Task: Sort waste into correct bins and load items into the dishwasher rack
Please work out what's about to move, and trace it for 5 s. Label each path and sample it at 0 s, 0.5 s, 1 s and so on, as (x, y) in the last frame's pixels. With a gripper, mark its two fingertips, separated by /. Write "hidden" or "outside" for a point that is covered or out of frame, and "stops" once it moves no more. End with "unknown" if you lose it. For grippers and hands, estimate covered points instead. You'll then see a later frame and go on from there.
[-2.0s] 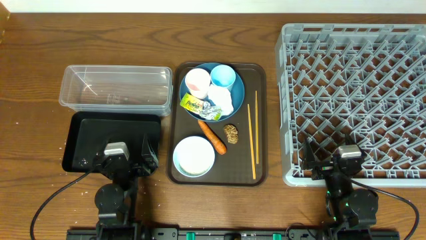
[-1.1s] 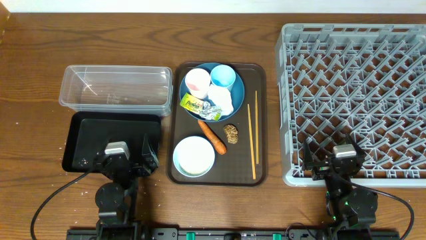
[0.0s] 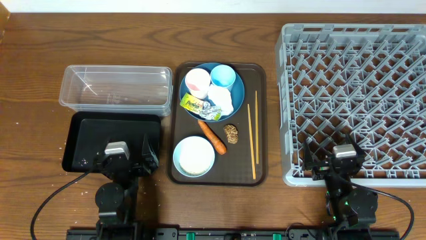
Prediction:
robot's left gripper: (113, 139)/(147, 136) (113, 139)/(147, 136) (113, 139)/(147, 136) (113, 139)/(147, 135) (117, 142)/(148, 136) (116, 141)/(148, 134) (111, 136)/(145, 127) (107, 129)/(142, 120) (107, 122)/(142, 113) (102, 114)/(135, 102) (93, 118)/(125, 103)
robot's right gripper: (305, 139)/(343, 133) (305, 139)/(343, 133) (305, 139)/(343, 133) (305, 139)/(343, 133) (306, 138)/(344, 132) (309, 134)/(348, 129) (316, 128)/(355, 127) (311, 101)/(350, 96) (306, 66)/(338, 57) (259, 43)/(284, 31) (218, 61)/(236, 49)

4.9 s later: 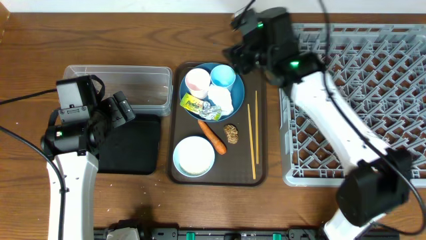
light blue cup: (223, 78) (223, 78) (223, 78) (222, 78) (223, 78) (227, 69) (227, 68) (225, 77) (228, 88) stops
robot's left gripper: (93, 118)/(125, 103) (93, 118)/(125, 103) (93, 118)/(125, 103) (93, 119)/(126, 104) (93, 119)/(126, 104) (92, 112)/(124, 97) (113, 94)/(142, 83) (126, 90)/(156, 81) (126, 90)/(156, 82) (126, 89)/(156, 81) (159, 81)/(189, 79)
robot's right gripper: (223, 53)/(242, 41) (220, 61)/(238, 50) (226, 68)/(236, 62) (231, 76)/(232, 76) (233, 70)/(233, 70) (246, 52)/(246, 52) (243, 55)/(243, 55) (236, 67)/(236, 67) (237, 80)/(237, 80) (229, 85)/(245, 77) (258, 55)/(281, 48)

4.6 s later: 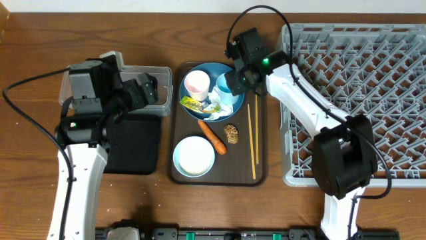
robot's left gripper: (126, 87)/(157, 79) (171, 82)/(200, 82) (202, 89)/(229, 85) (211, 88)/(234, 80) (215, 89)/(229, 83) (217, 91)/(229, 86) (215, 95)/(226, 90) (216, 94)/(223, 91) (216, 98)/(221, 95) (217, 97)/(219, 96) (217, 95)/(217, 95)
robot's right gripper: (230, 84)/(246, 76) (269, 52)/(293, 47) (285, 57)/(309, 55) (285, 59)/(309, 56) stops

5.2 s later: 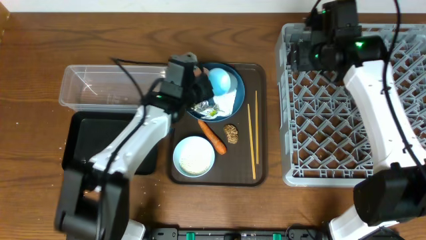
light blue cup: (222, 82) (229, 74) (236, 65) (235, 64) (237, 65) (234, 63) (232, 64) (235, 63) (270, 64) (347, 70) (404, 93)
robot's left gripper: (210, 84)/(211, 84) (213, 55)/(214, 55) (222, 66)/(222, 66) (220, 65)/(220, 65) (222, 65)/(222, 65) (221, 64)/(221, 64) (220, 63)/(220, 63) (216, 61)/(220, 61) (198, 73)/(203, 72) (175, 76)/(181, 75) (174, 79)/(180, 77)
robot's right gripper: (291, 56)/(315, 55) (298, 44)/(311, 40) (255, 57)/(260, 46) (253, 57)/(257, 45) (261, 57)/(258, 44) (238, 66)/(237, 55) (238, 65)/(237, 57) (236, 67)/(237, 61) (271, 62)/(278, 61) (353, 64)/(366, 70) (414, 88)/outside

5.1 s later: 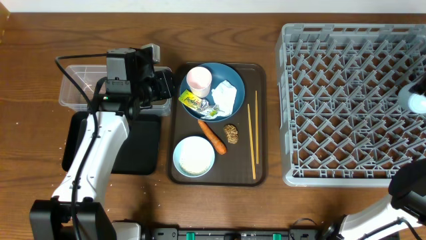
light blue cup: (414, 99) (414, 99) (412, 104) (411, 107) hidden hidden hidden hidden hidden hidden hidden
pink cup: (199, 81) (199, 81) (199, 81) (199, 81) (199, 81) (199, 81) (199, 81) (197, 82) (201, 84) (206, 75) (211, 63)
robot's left gripper: (174, 79)/(180, 77) (174, 79)/(180, 78) (174, 79)/(180, 78) (171, 79)/(181, 77) (166, 74)/(180, 74) (174, 80)/(187, 80) (183, 81)/(196, 82) (187, 82)/(194, 83) (191, 80)/(191, 80) (185, 60)/(185, 60) (190, 53)/(190, 53)
robot's right gripper: (419, 90)/outside (421, 87)/outside (418, 96)/outside (414, 73)/outside (325, 41)/(349, 45) (304, 45)/(330, 45) (305, 47)/(331, 47) (305, 47)/(330, 48) (305, 48)/(330, 48) (308, 43)/(337, 45) (284, 45)/(300, 36)

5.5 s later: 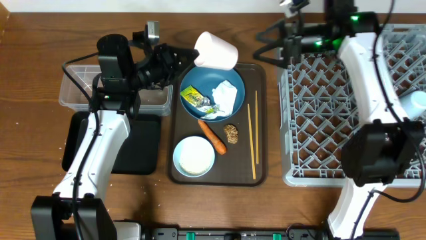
pink cup: (216, 51) (216, 46) (215, 45) (236, 39) (298, 47) (377, 67) (400, 74) (404, 75) (398, 75) (393, 77) (387, 79)
robot's left gripper: (197, 52)/(197, 52) (198, 49)/(198, 48) (198, 47)/(198, 47) (190, 55)/(196, 48) (151, 80)/(174, 71) (115, 89)/(147, 78) stops
robot's right gripper: (252, 53)/(253, 38) (224, 64)/(221, 44) (221, 59)/(218, 47) (230, 52)/(233, 44) (315, 44)/(327, 44) (375, 73)/(394, 77) (394, 79)/(413, 85) (398, 75)/(416, 82) (385, 67)/(417, 80) (379, 54)/(406, 70) (345, 57)/(374, 69)

